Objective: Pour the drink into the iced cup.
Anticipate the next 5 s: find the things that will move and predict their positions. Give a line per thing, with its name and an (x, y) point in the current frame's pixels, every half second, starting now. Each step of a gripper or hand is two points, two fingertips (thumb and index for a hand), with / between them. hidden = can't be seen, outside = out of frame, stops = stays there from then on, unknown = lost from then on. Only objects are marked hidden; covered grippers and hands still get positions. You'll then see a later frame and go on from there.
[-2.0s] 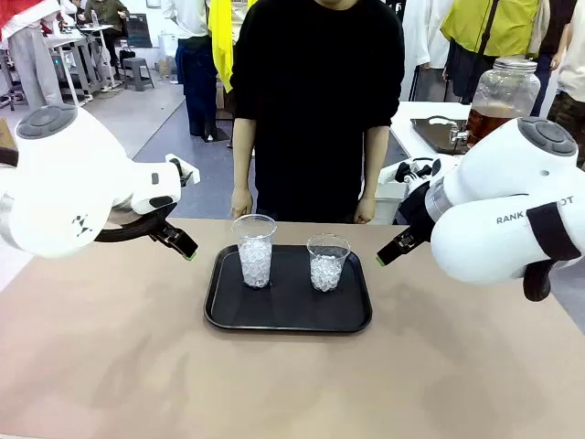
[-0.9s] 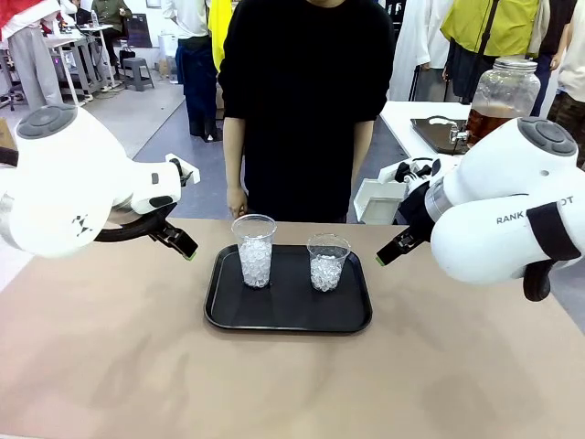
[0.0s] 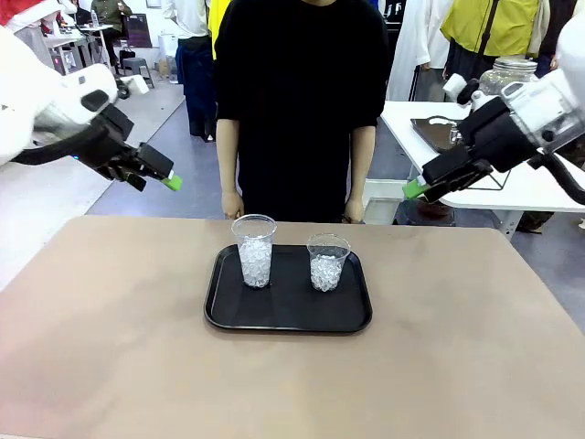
hand on the left: (242, 216)/(234, 220) (242, 216)/(234, 220) (244, 216)/(236, 220) (244, 216)/(236, 220) (245, 216)/(236, 221) (245, 217)/(237, 221) (242, 217)/(234, 221) (241, 218)/(233, 222) (185, 168)/(174, 175) (308, 174)/(324, 192) (324, 200)/(336, 228)
hand on the right: (346, 219)/(351, 224) (342, 219)/(348, 225) (340, 220)/(346, 225) (341, 220)/(347, 225) (342, 220)/(348, 225) (344, 220)/(349, 225) (343, 220)/(348, 226) (350, 220)/(356, 226) (353, 220)/(357, 226) (356, 220)/(361, 225) (362, 218)/(367, 222)
robot's left gripper: (178, 186)/(145, 185) (176, 180)/(152, 193) (176, 182)/(151, 195) (166, 172)/(147, 193) (156, 156)/(150, 189) (157, 153)/(156, 190) (161, 149)/(161, 186) stops
robot's right gripper: (427, 200)/(406, 194) (426, 213)/(413, 191) (425, 216)/(410, 195) (422, 212)/(412, 183) (422, 203)/(420, 163) (419, 194)/(422, 151) stops

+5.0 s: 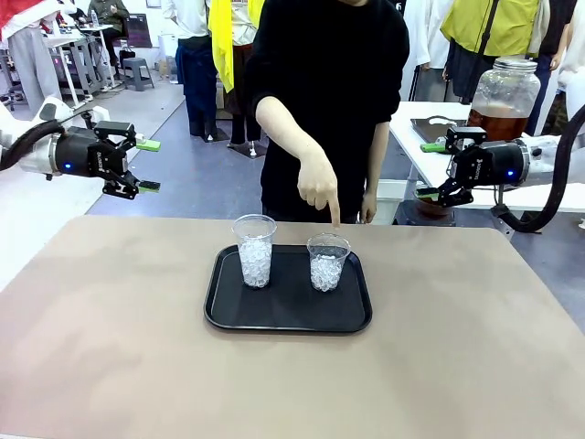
hand on the left: (324, 200)/(336, 228) (321, 203)/(332, 230) (317, 205)/(327, 233) (314, 207)/(323, 234) (314, 205)/(324, 233) (313, 205)/(324, 232) stops
robot's right gripper: (417, 192)/(421, 150) (417, 192)/(421, 150) (417, 192)/(421, 150) (417, 185)/(428, 156) (417, 195)/(432, 180) (415, 191)/(430, 178) (402, 198)/(413, 211) (392, 216)/(400, 235) (392, 216)/(401, 235) (378, 223)/(385, 245) (367, 235)/(373, 258)

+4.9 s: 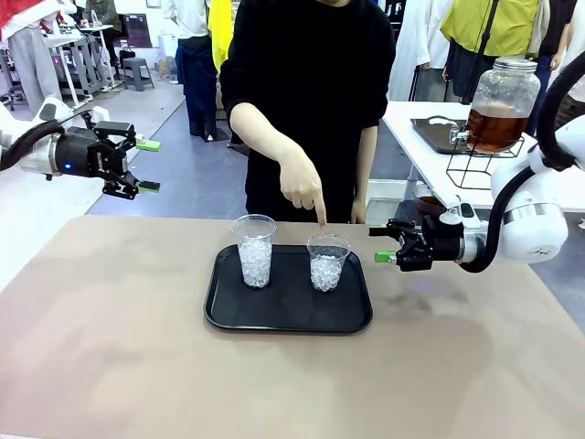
short clear plastic cup with ice: (327, 262) (327, 262) (327, 262) (327, 262) (327, 262) (325, 262) (322, 262) (322, 262) (322, 262) (328, 241) (336, 200)
hand on the left: (312, 201)/(324, 228) (312, 201)/(324, 227) (312, 201)/(324, 227) (314, 201)/(325, 227) (302, 179)/(311, 192) (278, 180)/(281, 187) (245, 196)/(241, 203) (242, 205)/(237, 211) (242, 207)/(237, 213) (244, 209)/(237, 216) (248, 212)/(241, 219)
robot's right gripper: (369, 233)/(375, 256) (358, 240)/(362, 262) (349, 245)/(353, 267) (342, 249)/(347, 271) (334, 252)/(340, 274) (327, 255)/(333, 278) (320, 254)/(325, 277) (310, 251)/(313, 273) (307, 253)/(310, 271) (312, 236)/(316, 252) (321, 188)/(327, 202)

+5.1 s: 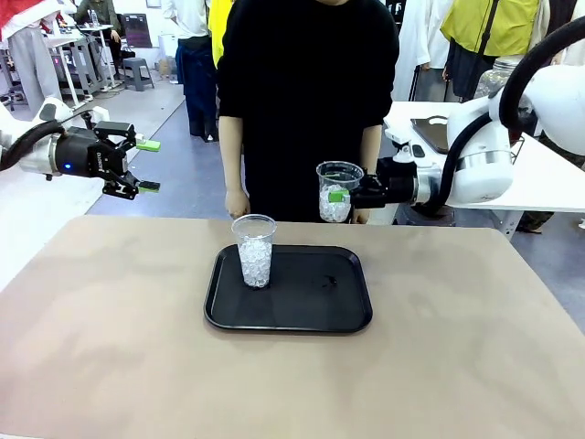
hand on the left: (249, 212)/(241, 219) (261, 209)/(253, 215) (330, 138)/(323, 151) (363, 157)/(336, 165) (364, 170)/(330, 181) (363, 171)/(328, 184) (363, 172)/(329, 184) (362, 171)/(329, 184) (361, 169)/(329, 182) (353, 169)/(324, 183) (352, 165)/(324, 177)
robot's right gripper: (321, 182)/(327, 195) (321, 184)/(328, 197) (321, 184)/(328, 197) (321, 184)/(328, 197) (321, 184)/(328, 197) (321, 184)/(328, 197) (321, 184)/(328, 197) (322, 184)/(329, 197) (340, 183)/(347, 197) (387, 198)/(397, 216) (410, 208)/(420, 229)

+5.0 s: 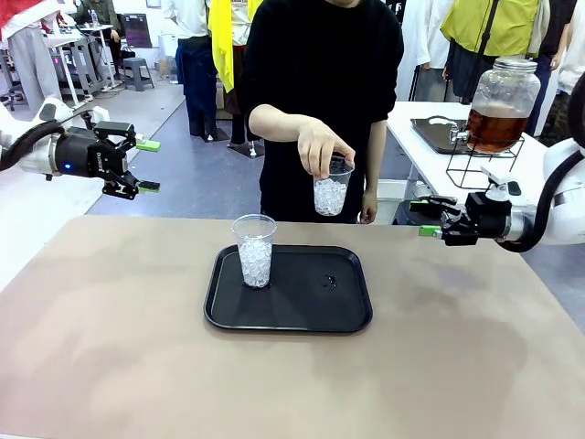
short clear plastic cup with ice: (332, 185) (335, 180) (369, 167) (404, 154) (420, 154) (432, 158) (444, 161) stops
hand on the left: (352, 165)/(324, 177) (353, 159)/(330, 174) (385, 150)/(376, 158) (417, 141)/(422, 141) (434, 135)/(441, 133) (447, 130)/(454, 128) (460, 125)/(466, 122) (462, 127)/(469, 124) stops
hand on the right: (360, 217)/(366, 222) (357, 216)/(362, 221) (378, 183)/(385, 186) (398, 150)/(409, 150) (412, 147)/(424, 143) (423, 151)/(437, 143) (435, 155)/(451, 143) stops

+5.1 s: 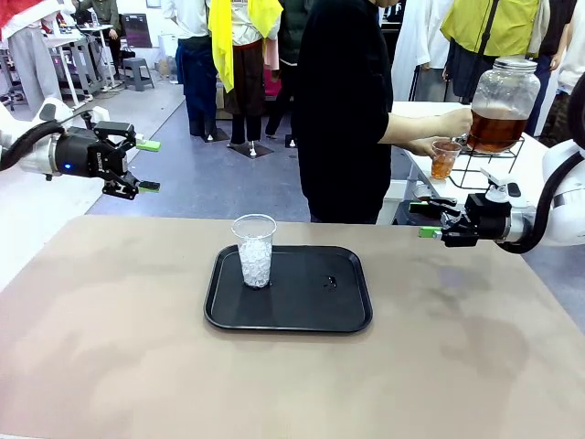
short clear plastic cup with ice: (443, 159) (443, 159) (443, 159) (439, 159) (434, 159) (420, 142) (432, 109) (448, 116) stops
hand on the left: (464, 130)/(471, 126) (464, 130)/(471, 126) (462, 128)/(469, 124) (457, 127)/(464, 119) (455, 126)/(462, 116) (434, 135)/(440, 144) (391, 195)/(388, 203) (346, 226)/(339, 234) (348, 226)/(341, 235) (339, 226)/(333, 235) (329, 225)/(321, 234)
hand on the right: (435, 155)/(450, 143) (435, 155)/(450, 143) (435, 155)/(449, 143) (431, 155)/(445, 143) (426, 155)/(440, 144) (414, 134)/(430, 125) (432, 105)/(441, 97) (452, 115)/(454, 106) (451, 118)/(455, 108) outside outside

